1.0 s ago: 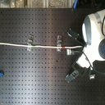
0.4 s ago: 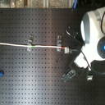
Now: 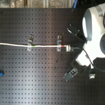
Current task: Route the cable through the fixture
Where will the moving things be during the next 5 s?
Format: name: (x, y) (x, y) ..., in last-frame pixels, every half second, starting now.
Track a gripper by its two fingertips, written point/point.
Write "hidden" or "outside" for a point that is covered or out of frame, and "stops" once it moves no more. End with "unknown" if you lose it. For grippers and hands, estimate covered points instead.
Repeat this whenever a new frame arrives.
white cable with colored marks: (43, 46) (45, 46) (46, 46) (46, 46) (46, 46) (46, 46) (46, 46) (46, 46) (46, 46) (45, 47) (44, 47)
robot's right gripper: (84, 48)/(84, 47) (88, 49)/(89, 48) (91, 46)/(92, 46) (90, 46)/(90, 46) (89, 45)/(90, 45) (89, 45)/(90, 45) (90, 45)/(90, 45) (89, 45)/(90, 45) (89, 45)/(90, 45) (86, 44)/(87, 44) (84, 43)/(85, 43)

